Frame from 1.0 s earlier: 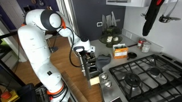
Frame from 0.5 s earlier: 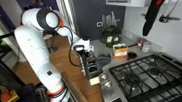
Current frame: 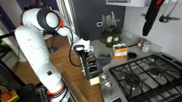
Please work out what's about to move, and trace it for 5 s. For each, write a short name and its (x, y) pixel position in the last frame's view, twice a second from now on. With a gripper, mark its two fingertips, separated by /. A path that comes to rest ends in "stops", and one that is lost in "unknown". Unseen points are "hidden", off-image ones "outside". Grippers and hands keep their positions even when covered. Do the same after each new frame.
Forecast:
gripper: (85, 58)/(85, 58) (86, 57)/(86, 57) (86, 58)/(86, 58) (86, 57)/(86, 57) (86, 57)/(86, 57) (88, 56)/(86, 55) (88, 60)/(84, 56) (88, 59)/(84, 55) (88, 57)/(83, 53) (82, 59)/(77, 55) (80, 61)/(76, 57)

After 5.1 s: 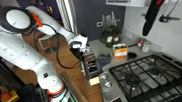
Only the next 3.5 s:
grey kitchen drawer with cutlery: (91, 66) (91, 66) (92, 65) (95, 64) (98, 64) stops
gripper: (81, 62)/(77, 57) (81, 65)/(77, 60) (83, 65)/(80, 61) (88, 64)/(84, 60) (91, 62)/(88, 58) (93, 59)/(89, 55) (93, 55)/(89, 51) (93, 51)/(89, 47)

